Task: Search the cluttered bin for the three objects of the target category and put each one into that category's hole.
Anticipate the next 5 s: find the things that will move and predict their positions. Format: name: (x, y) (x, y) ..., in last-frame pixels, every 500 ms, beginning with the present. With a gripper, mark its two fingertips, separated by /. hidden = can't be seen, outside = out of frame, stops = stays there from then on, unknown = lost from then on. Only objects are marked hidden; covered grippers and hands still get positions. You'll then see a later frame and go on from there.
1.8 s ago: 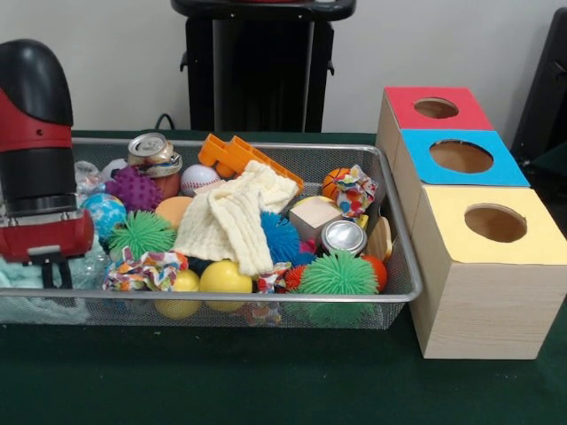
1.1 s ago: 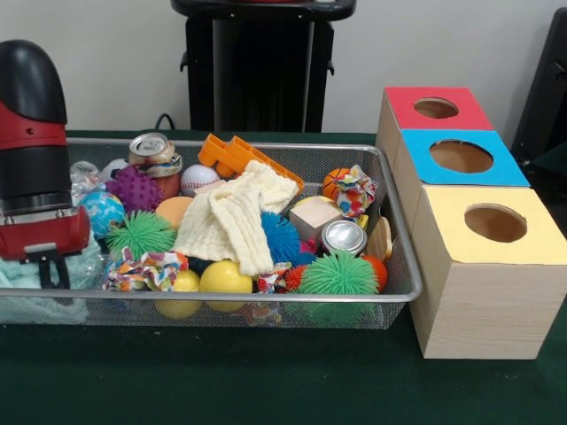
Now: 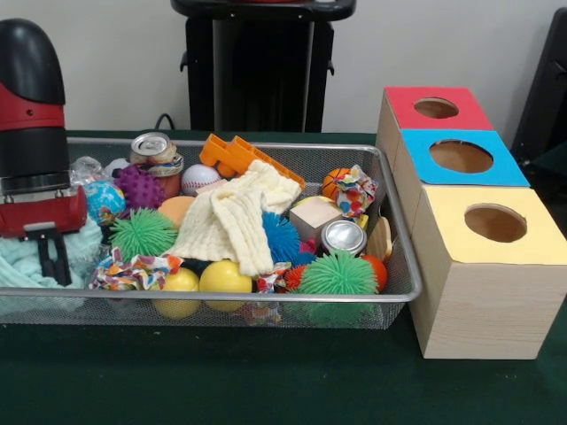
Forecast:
mint green cloth: (43, 267) (43, 266) (43, 261) (49, 258) (51, 255) (50, 251) (50, 248) (54, 239) (62, 227) (66, 221) (71, 207)
blue globe ball: (102, 204) (103, 203) (105, 197) (115, 199) (120, 198) (120, 196) (120, 195) (123, 193) (130, 184) (142, 174) (150, 165)
crushed drink can: (156, 155) (156, 155) (158, 155) (160, 155) (162, 155) (164, 155) (164, 155) (164, 155) (167, 155) (180, 153) (194, 151)
purple knobby ball: (137, 189) (138, 189) (140, 189) (146, 190) (149, 190) (150, 190) (150, 190) (150, 191) (148, 197) (154, 199) (156, 198)
orange plastic toy block: (251, 166) (251, 166) (252, 166) (254, 165) (256, 165) (256, 165) (256, 165) (256, 165) (258, 165) (267, 167) (271, 167)
white baseball: (201, 182) (201, 182) (202, 182) (203, 182) (204, 182) (204, 182) (204, 182) (204, 182) (205, 182) (213, 182) (218, 182)
round wooden piece: (179, 214) (179, 214) (181, 214) (187, 213) (190, 212) (190, 212) (190, 212) (190, 212) (191, 212) (194, 213) (196, 214)
brown toy football: (163, 184) (163, 184) (165, 184) (166, 184) (167, 183) (167, 183) (167, 183) (167, 183) (168, 183) (176, 182) (182, 182)
gripper: (55, 290)/(55, 290) (55, 288)/(55, 288) (55, 278)/(55, 278) (59, 274)/(59, 274) (65, 268)/(65, 268) (59, 260)/(59, 260) (60, 256)/(60, 256) (73, 247)/(73, 247) (96, 219)/(96, 219) (101, 201)/(101, 201) (115, 185)/(115, 185)

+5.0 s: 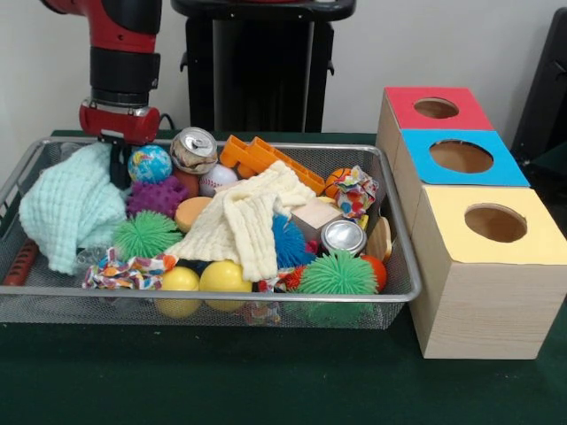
blue globe ball: (150, 165) (151, 163) (153, 163) (160, 162) (172, 157) (177, 154) (189, 148) stops
crushed drink can: (194, 151) (195, 150) (197, 149) (204, 150) (218, 160) (221, 163) (215, 162) stops
gripper: (115, 185)/(115, 185) (116, 181)/(116, 181) (118, 181)/(118, 181) (125, 179)/(125, 179) (142, 175)/(142, 175) (141, 162)/(141, 162) (134, 152)/(134, 152) (132, 140)/(132, 140) (138, 135)/(138, 135) (145, 133)/(145, 133) (123, 131)/(123, 131)

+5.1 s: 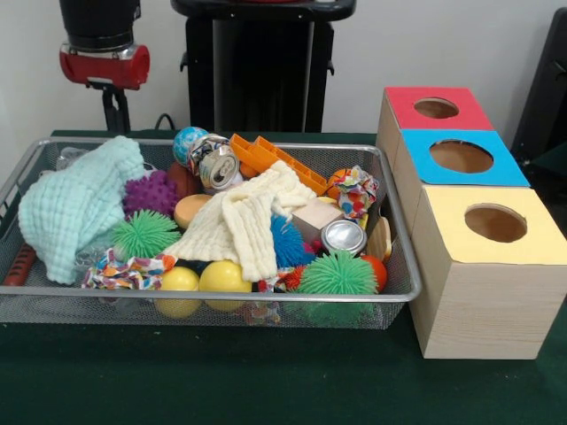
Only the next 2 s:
gripper: (113, 132)/(113, 132) (78, 139)/(78, 139) (88, 148)/(58, 145) (95, 157)/(65, 154) (109, 170)/(79, 168)

